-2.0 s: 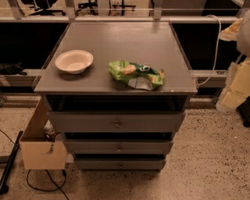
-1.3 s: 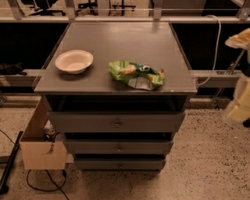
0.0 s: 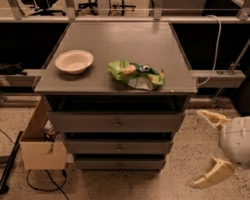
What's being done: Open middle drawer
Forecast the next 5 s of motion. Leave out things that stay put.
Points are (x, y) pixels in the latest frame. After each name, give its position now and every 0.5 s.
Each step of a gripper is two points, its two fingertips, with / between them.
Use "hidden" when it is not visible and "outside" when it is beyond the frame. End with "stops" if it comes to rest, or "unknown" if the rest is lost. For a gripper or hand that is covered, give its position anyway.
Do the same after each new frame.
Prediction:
robot gripper: (197, 112)/(188, 184) (182, 121)/(173, 189) (181, 124)/(169, 190) (183, 135)/(163, 195) (183, 139)/(161, 193) (175, 137)/(157, 189) (167, 135)/(154, 184) (154, 138)/(143, 185) (143, 138)/(136, 184) (138, 138)/(131, 181) (142, 139)/(134, 176)

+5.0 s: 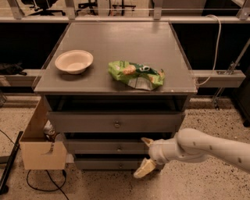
robot gripper: (142, 139)/(134, 176) (149, 137)/(140, 174) (147, 135)/(139, 172) (150, 136)/(141, 175) (153, 137)/(144, 177) (155, 141)/(146, 182) (157, 149)/(147, 191) (156, 148)/(146, 190) (152, 138)/(141, 177) (151, 137)/(140, 176) (145, 134)/(136, 172)

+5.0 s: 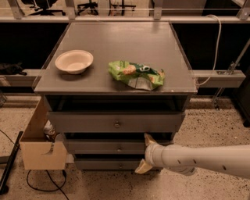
robot gripper: (145, 134)/(136, 172) (145, 132)/(136, 169) (147, 132)/(138, 166) (149, 132)/(139, 166) (148, 133)/(139, 168) (143, 132)/(133, 166) (140, 130)/(129, 161) (142, 131)/(132, 157) (139, 134)/(132, 151) (137, 135)/(133, 147) (136, 135)/(133, 147)

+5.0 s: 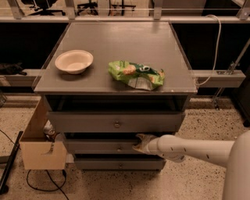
grey drawer with round knob: (118, 144) (118, 145) (118, 146) (118, 146) stops
robot gripper: (136, 135)/(133, 147) (137, 137)/(133, 149) (137, 138)/(134, 150) (137, 139)/(134, 151) (137, 139)/(134, 151) (138, 139)/(135, 151) (139, 139)/(135, 151) (139, 142)/(136, 154) stops

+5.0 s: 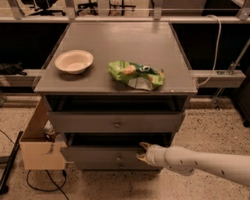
robot gripper: (140, 143)/(136, 155) (142, 142)/(136, 160) (146, 135)/(136, 172) (145, 158)/(139, 177) (143, 180)/(142, 183) (154, 189)/(148, 196) (153, 176)/(146, 198) (150, 158)/(142, 198) (139, 148)/(132, 190) (135, 141)/(130, 181) (144, 140)/(139, 179)

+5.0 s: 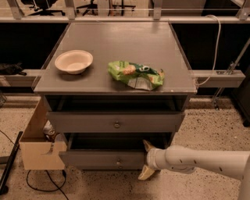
robot gripper: (144, 140)/(139, 179) (142, 143)/(138, 175) (141, 147)/(138, 166) (140, 150)/(138, 163) (140, 152)/(138, 164) (140, 155)/(138, 167) (140, 156)/(138, 168) (140, 156)/(138, 168) (140, 156)/(138, 168) (141, 153)/(138, 171) (144, 145)/(138, 180)

